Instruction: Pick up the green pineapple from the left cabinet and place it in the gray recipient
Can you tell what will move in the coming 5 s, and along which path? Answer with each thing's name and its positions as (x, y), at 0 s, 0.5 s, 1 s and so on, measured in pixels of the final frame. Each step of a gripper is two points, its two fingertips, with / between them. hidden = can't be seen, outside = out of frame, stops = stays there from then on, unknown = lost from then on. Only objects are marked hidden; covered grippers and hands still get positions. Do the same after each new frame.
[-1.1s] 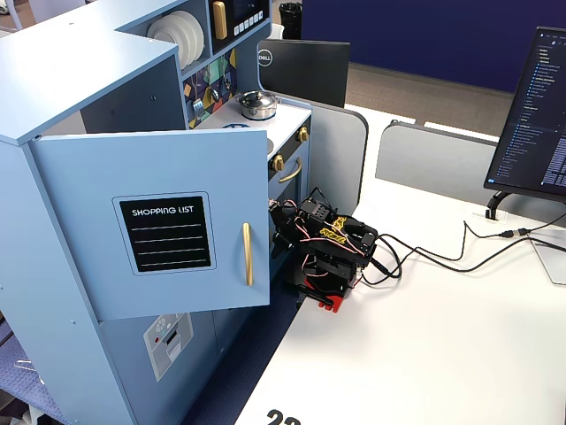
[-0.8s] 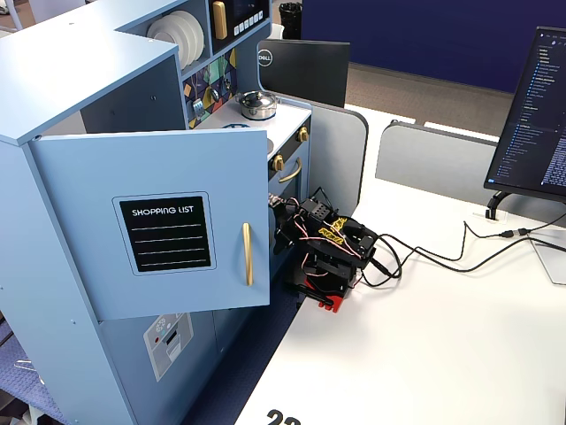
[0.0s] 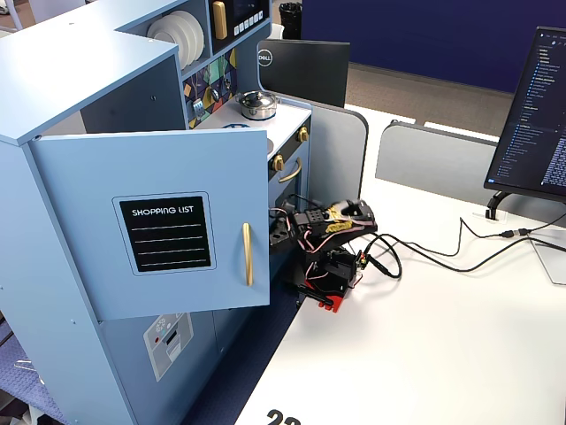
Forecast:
green toy pineapple: hidden hidden hidden hidden hidden hidden hidden (225, 119) (203, 123) hidden hidden
black robot gripper: (232, 268)/(233, 261) (212, 239)/(216, 220) (193, 236)/(198, 217) (178, 237)/(182, 220) (174, 236)/(178, 224) (204, 221)/(209, 209) (223, 157)/(230, 147) (211, 126)/(219, 119) (201, 150)/(206, 143) (226, 196)/(230, 190) (251, 242)/(253, 237)

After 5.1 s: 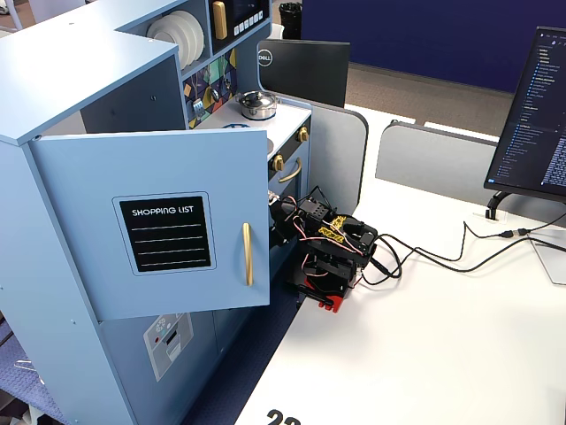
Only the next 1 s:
black robot gripper: (256, 251)/(258, 246) (268, 257)/(269, 252) (272, 258)/(273, 253)

